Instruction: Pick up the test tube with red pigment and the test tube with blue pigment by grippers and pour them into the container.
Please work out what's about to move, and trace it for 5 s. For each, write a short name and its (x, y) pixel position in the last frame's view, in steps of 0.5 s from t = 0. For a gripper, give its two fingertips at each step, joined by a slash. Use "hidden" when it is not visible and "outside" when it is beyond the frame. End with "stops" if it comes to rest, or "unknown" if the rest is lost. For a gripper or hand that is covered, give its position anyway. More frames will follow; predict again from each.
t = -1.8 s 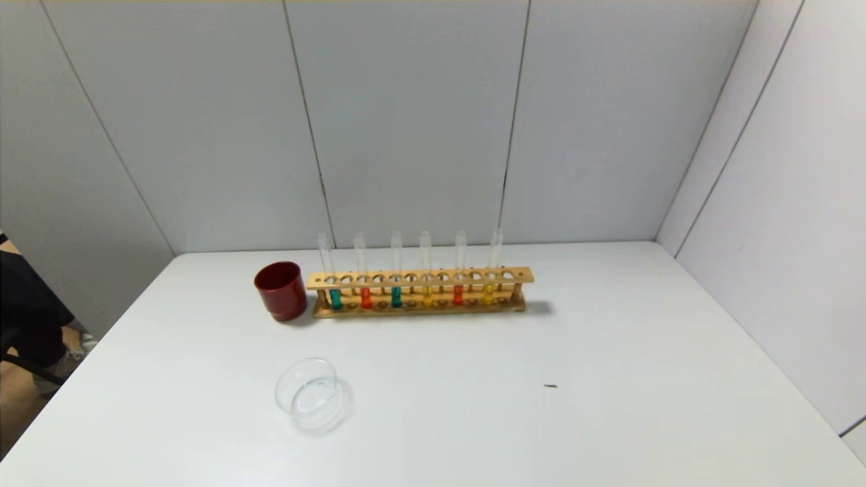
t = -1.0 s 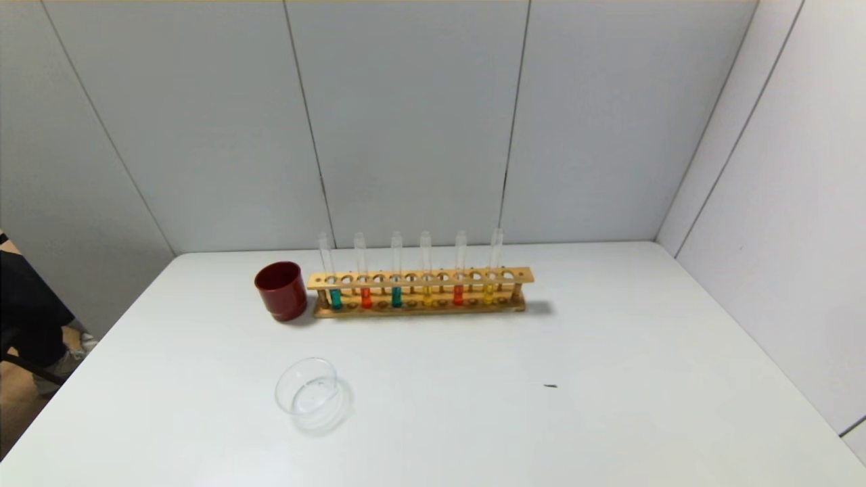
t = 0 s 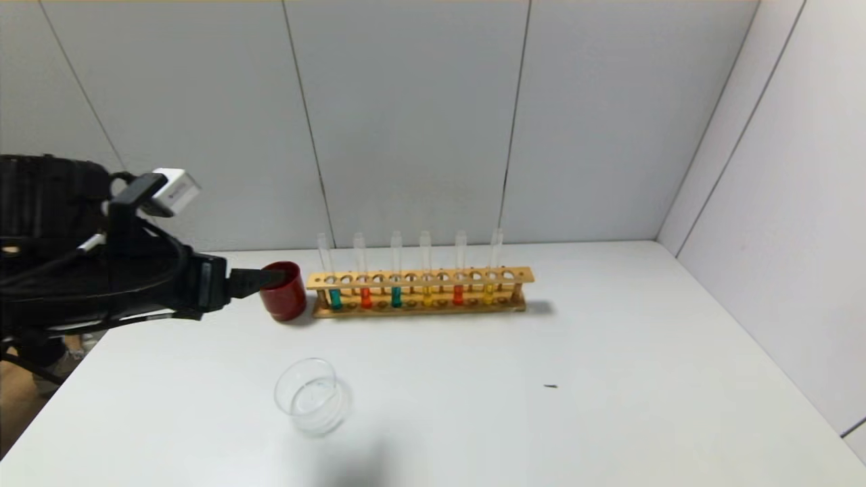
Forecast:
test tube with blue pigment: (330, 271) (330, 271) (330, 271) (330, 271) (330, 271) (329, 270) (322, 259) (302, 220) (275, 211) (239, 247) (226, 273)
robot's left gripper: (215, 257)/(275, 267) (275, 259)/(325, 267) (295, 256)/(341, 262) (298, 245)/(345, 251) (303, 253)/(349, 260) (319, 259)/(336, 262) (321, 254)/(329, 255) (304, 211)/(312, 213) (282, 196)/(291, 199) (247, 235)/(256, 240) (239, 258)/(244, 269)

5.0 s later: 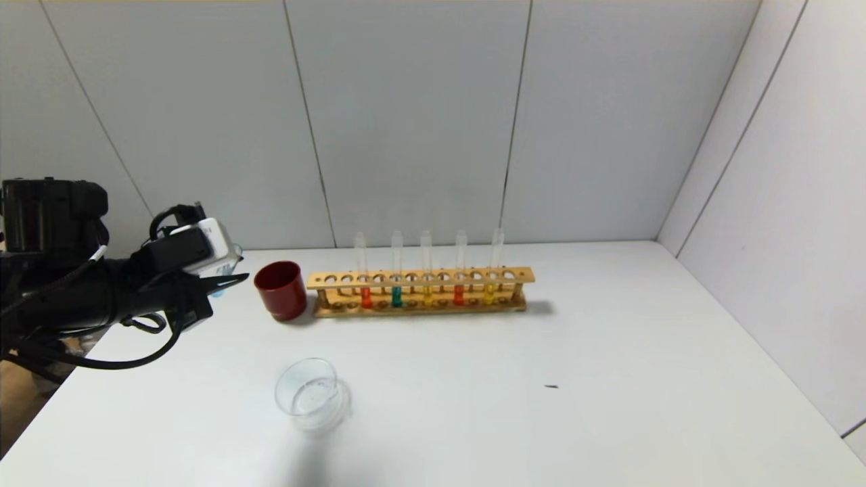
test tube with blue pigment: (226, 273) (234, 294) (242, 308) (251, 312) (263, 316) (271, 307) (274, 302) (277, 296) (279, 292) stops
robot's left gripper: (239, 258)/(244, 269) (251, 294)/(251, 306) (254, 301)/(252, 312) (262, 303)/(260, 313) (275, 309)/(272, 318) (284, 303)/(280, 312) (287, 297)/(283, 304) (290, 291)/(285, 298) (292, 285)/(288, 292) stops

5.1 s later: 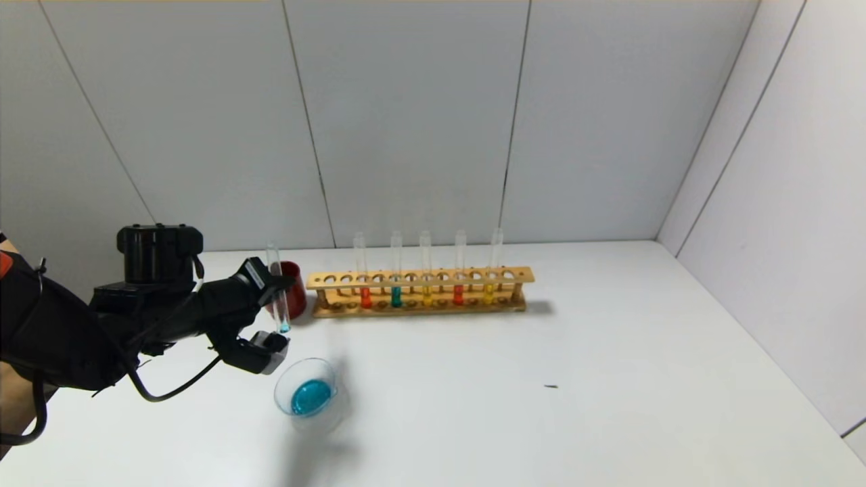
test tube with blue pigment: (279, 288) (279, 284) (278, 272) (271, 240) (260, 207) (261, 212) (273, 234) (282, 256) (287, 268) stops
robot's left gripper: (291, 279)/(286, 286) (292, 277)/(287, 284) (289, 273)/(286, 281) (270, 224)/(275, 233) (264, 179)/(273, 183) (260, 202)/(269, 204) (275, 227)/(283, 229) (279, 243)/(289, 245) (262, 245)/(301, 253) (247, 222)/(298, 232) (271, 212)/(326, 227)

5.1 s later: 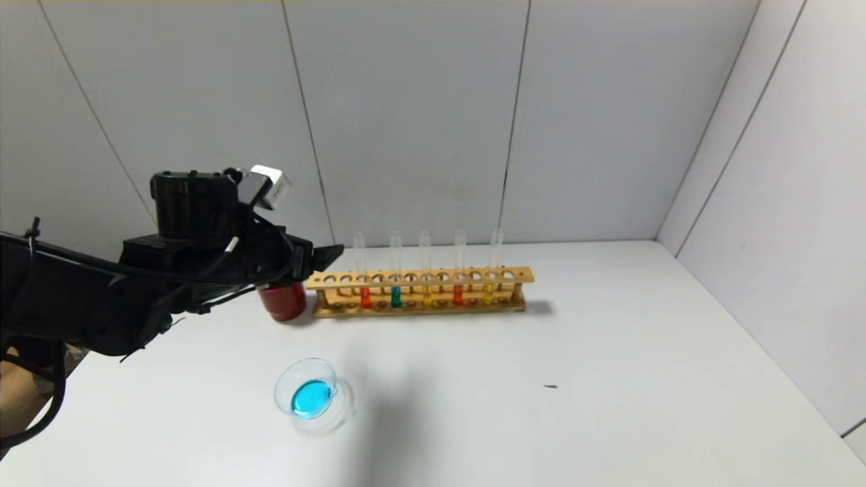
test tube with red pigment: (363, 271) (363, 271) (363, 271) (362, 270) (361, 270) (360, 269) (349, 237) (329, 189) (264, 223) (203, 296) (209, 308)
robot's left gripper: (282, 225)/(338, 240) (315, 238)/(367, 252) (327, 249)/(376, 262) (333, 254)/(380, 266) (347, 257)/(370, 263) (355, 257)/(362, 259) (350, 229)/(358, 231) (333, 177)/(341, 180) (267, 210)/(277, 216) (203, 286)/(212, 295) (210, 300)/(214, 311)

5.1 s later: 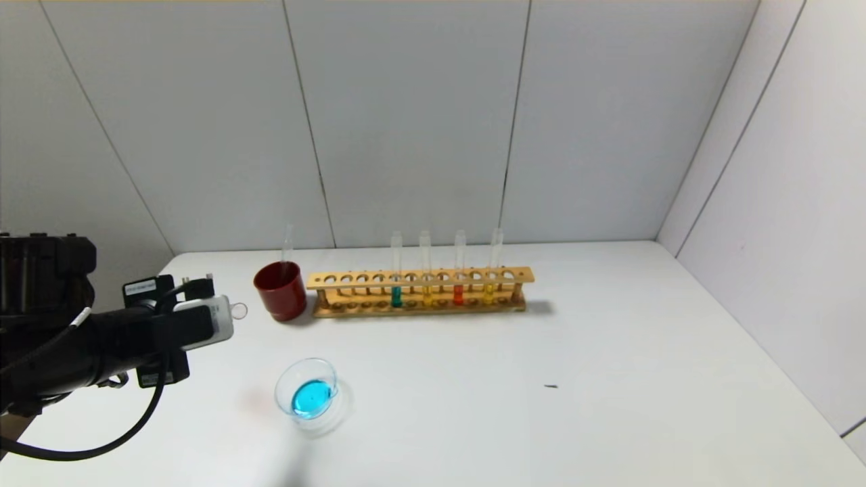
test tube with red pigment: (212, 310) (219, 312) (240, 301) (254, 294) (258, 298) (258, 301) (260, 302) (268, 302) (269, 300) (272, 292) (276, 286)
robot's left gripper: (216, 303)/(219, 314) (218, 304)/(218, 314) (241, 295)/(239, 304) (261, 287)/(258, 296) (263, 292)/(259, 300) (264, 296)/(260, 305) (264, 295)/(260, 303) (275, 295)/(270, 303) (275, 294)/(271, 302) (283, 289)/(277, 295) (284, 282)/(277, 288)

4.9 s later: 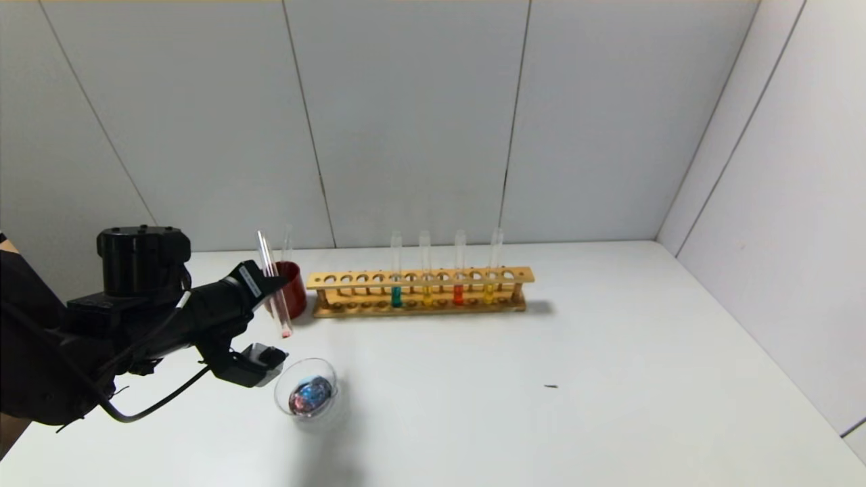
test tube with red pigment: (275, 284) (282, 292) (284, 278) (277, 272) (275, 273) (267, 272) (259, 272) (254, 254) (251, 228) stops
robot's left gripper: (283, 279)/(277, 285) (289, 289)/(282, 294) (294, 274)/(288, 278) (286, 271)/(279, 276) (284, 270)/(278, 275) (276, 273)/(270, 278) (260, 264)/(257, 271) (246, 245)/(253, 253) (242, 213)/(252, 215) (236, 211)/(245, 212) (252, 227)/(260, 227)

